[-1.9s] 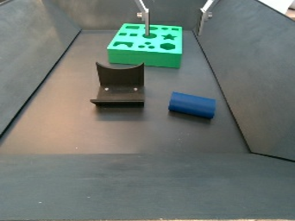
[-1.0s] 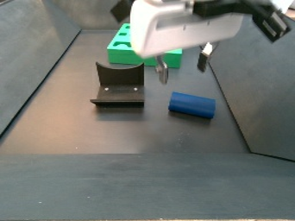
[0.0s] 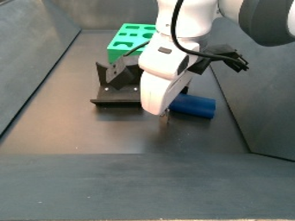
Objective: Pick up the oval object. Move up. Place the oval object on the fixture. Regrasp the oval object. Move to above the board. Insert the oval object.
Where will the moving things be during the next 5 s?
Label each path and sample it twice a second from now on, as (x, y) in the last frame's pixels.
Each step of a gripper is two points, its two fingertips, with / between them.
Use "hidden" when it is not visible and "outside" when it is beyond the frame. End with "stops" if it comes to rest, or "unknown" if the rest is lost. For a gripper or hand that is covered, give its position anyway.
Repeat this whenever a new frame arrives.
blue oval peg: (192, 105) (195, 109) (196, 107) (199, 105) (201, 94) (205, 78) (213, 55) (215, 34) (181, 28) (147, 27) (119, 28)
gripper: (165, 119)/(181, 98) (173, 115)/(181, 102) (176, 110)/(182, 101) (177, 110)/(183, 101) (178, 98)/(185, 89) (180, 84)/(187, 75) (184, 60)/(192, 52) (183, 39)/(192, 33) (153, 29)/(168, 26) (130, 25)/(148, 25) (111, 24)/(129, 25)

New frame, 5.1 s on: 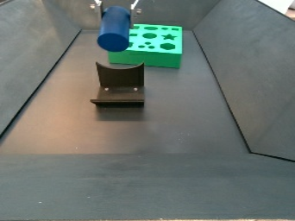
blue oval peg: (114, 29) (117, 30) (118, 34) (120, 54) (120, 76) stops
gripper: (108, 24)/(126, 26) (108, 21)/(126, 23) (108, 20)/(126, 21) (111, 43)/(127, 42) (112, 67)/(126, 66) (112, 67)/(126, 67) (101, 60)/(134, 60) (95, 32)/(132, 32) (95, 8)/(133, 7) (97, 7)/(135, 4) (96, 9)/(135, 6)

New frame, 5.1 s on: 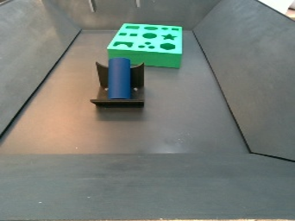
blue oval peg: (119, 78) (119, 78) (119, 78) (119, 78) (119, 78) (119, 78) (119, 78) (120, 77) (119, 67) (117, 48) (113, 19)
gripper: (96, 10)/(135, 6) (97, 9)/(136, 6) (97, 7)/(138, 6) (97, 6)/(138, 4) (99, 18)/(139, 15) (104, 47)/(141, 43) (106, 66)/(140, 63) (112, 76)/(132, 74) (112, 65)/(128, 63) (108, 44)/(127, 43) (104, 18)/(125, 17)

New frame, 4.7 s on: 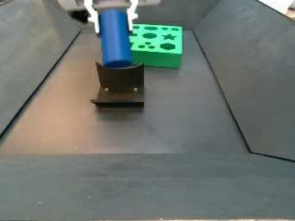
blue oval peg: (115, 38) (112, 7) (111, 0) hidden hidden hidden hidden hidden hidden (154, 0) (152, 1)
gripper: (107, 33)/(126, 31) (102, 1)/(124, 0) outside outside outside outside outside outside outside outside outside

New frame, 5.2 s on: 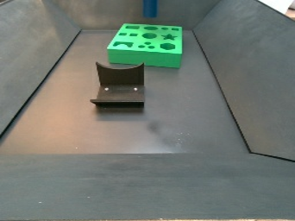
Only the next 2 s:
blue oval peg: (150, 2) (152, 10) (151, 15) (152, 16) (155, 18)
gripper: outside (146, 5)/(156, 5) (145, 9)/(156, 10) (145, 10)/(155, 10) (150, 17)/(160, 18)

